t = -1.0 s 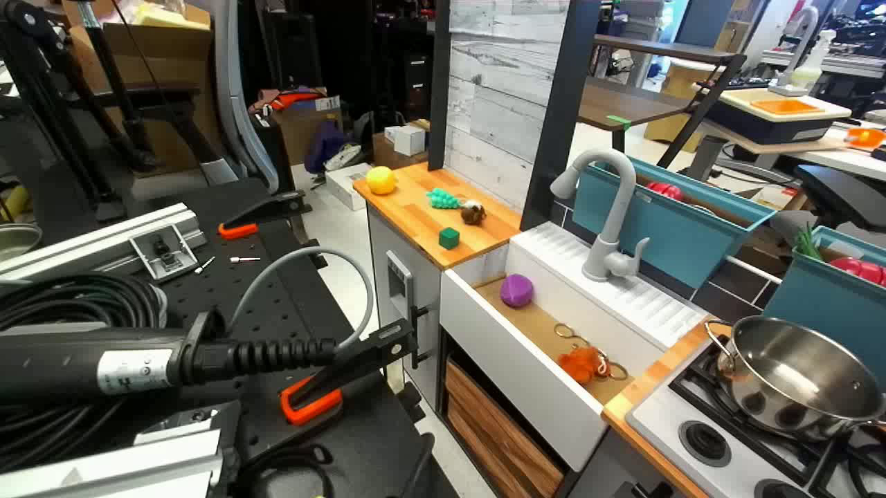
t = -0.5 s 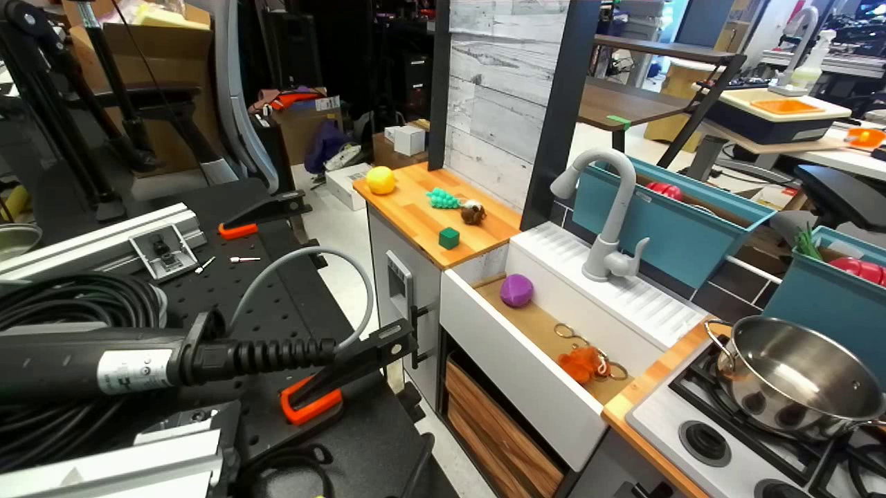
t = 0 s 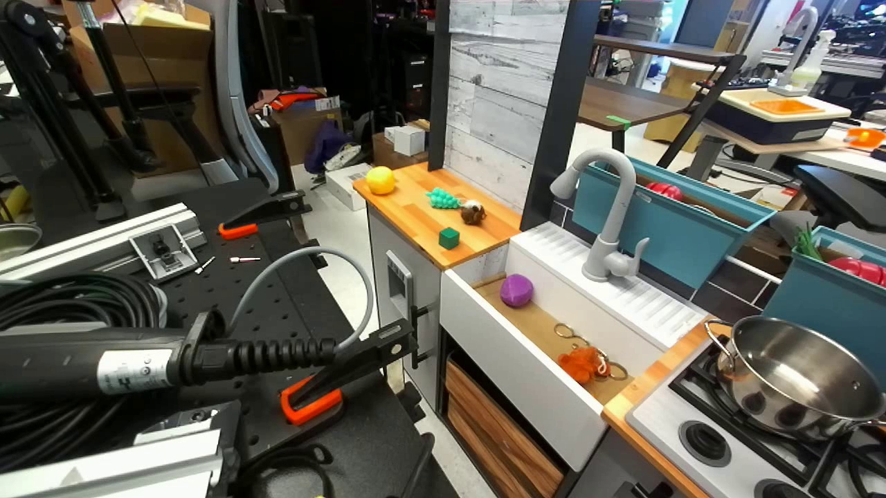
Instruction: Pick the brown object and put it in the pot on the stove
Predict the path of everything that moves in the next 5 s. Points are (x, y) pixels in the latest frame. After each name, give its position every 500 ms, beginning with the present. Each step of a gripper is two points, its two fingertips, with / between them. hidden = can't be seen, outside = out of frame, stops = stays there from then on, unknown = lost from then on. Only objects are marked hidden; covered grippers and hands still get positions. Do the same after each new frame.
orange-brown plush toy: (583, 364) (583, 364) (583, 364) (583, 364) (583, 364) (583, 364) (583, 364) (587, 361) (597, 343) (615, 291) (716, 271)
gripper: outside outside (652, 177)/(580, 147) (645, 280)/(594, 244) (636, 341)/(591, 303) (616, 366)/(577, 329) (597, 389)/(562, 353) (598, 381)/(581, 369) (605, 350)/(598, 346) (615, 301)/(607, 297) (717, 283)/(705, 277)

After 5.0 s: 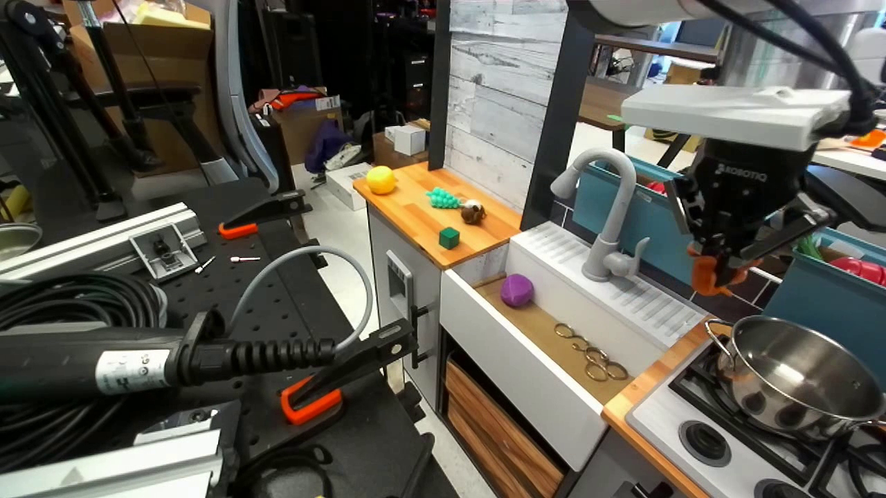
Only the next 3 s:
orange-brown plush toy: (716, 271) (817, 337) (813, 363) (814, 364) (796, 364) stops
gripper: (717, 283)/(705, 277) (824, 351)/(808, 342) (807, 378)/(794, 370) (815, 378)/(795, 363) (847, 383)/(782, 337) (836, 358)/(749, 306) (777, 330)/(692, 281)

